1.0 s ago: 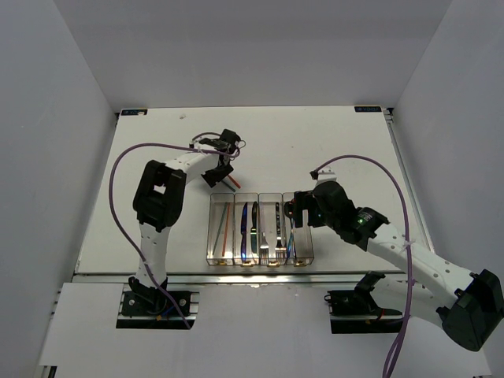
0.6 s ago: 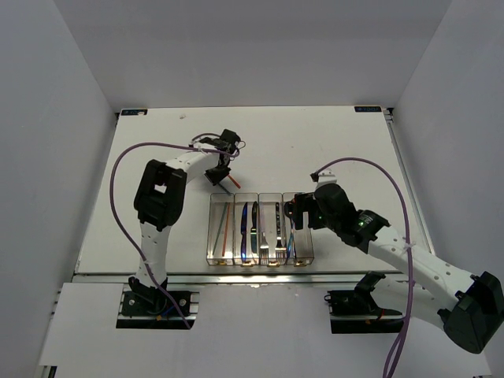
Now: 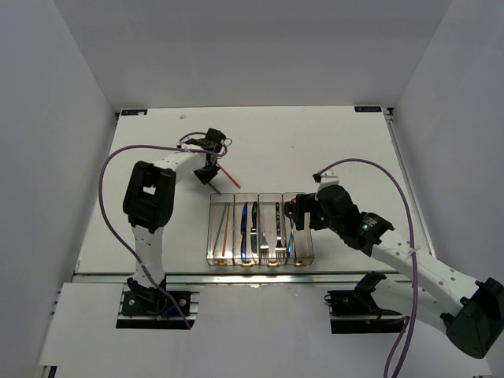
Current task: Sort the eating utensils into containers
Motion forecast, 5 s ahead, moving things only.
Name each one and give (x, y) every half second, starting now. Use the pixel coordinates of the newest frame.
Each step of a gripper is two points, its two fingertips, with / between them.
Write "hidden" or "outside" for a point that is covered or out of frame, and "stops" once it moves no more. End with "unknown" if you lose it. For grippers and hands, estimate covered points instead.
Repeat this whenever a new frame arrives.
green chopstick: (204, 178) (189, 147) (213, 185) (222, 220) (220, 230) stops
orange chopstick: (224, 172) (224, 172) (224, 172) (224, 172) (224, 172) (224, 172) (224, 172) (224, 171) (218, 165) (210, 141) (218, 202)
robot's left gripper: (206, 181)/(206, 181) (189, 148)/(189, 148) (215, 191)/(215, 191) (223, 223)/(223, 223) (207, 221)/(222, 220) (205, 147)/(226, 135) (216, 181)/(231, 172) (226, 179)/(227, 178) (217, 163)/(217, 163) (220, 169)/(220, 169) (219, 218)/(219, 218)
robot's right gripper: (294, 216)/(318, 212) (294, 217)/(319, 212) (295, 217)/(320, 213) (294, 219)/(318, 215) (293, 220)/(317, 215) (295, 215)/(319, 212) (299, 210)/(324, 208) (301, 208)/(325, 206) (301, 208)/(325, 205) (302, 206)/(326, 204) (309, 202)/(334, 200)

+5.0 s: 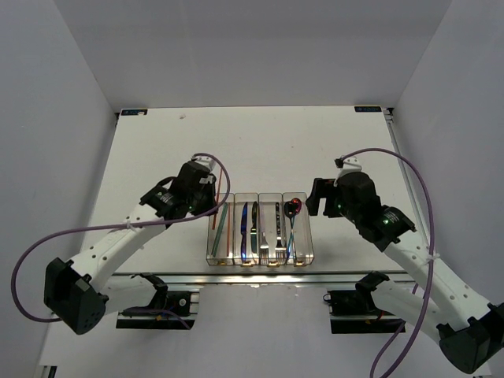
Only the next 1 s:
orange chopstick: (217, 199) (220, 227) (229, 230)
robot's left gripper: (217, 208)/(217, 208) (216, 227)/(221, 227) (189, 208)/(215, 205)
robot's right gripper: (307, 201)/(332, 200) (310, 204)/(336, 202) (318, 199)/(345, 198)

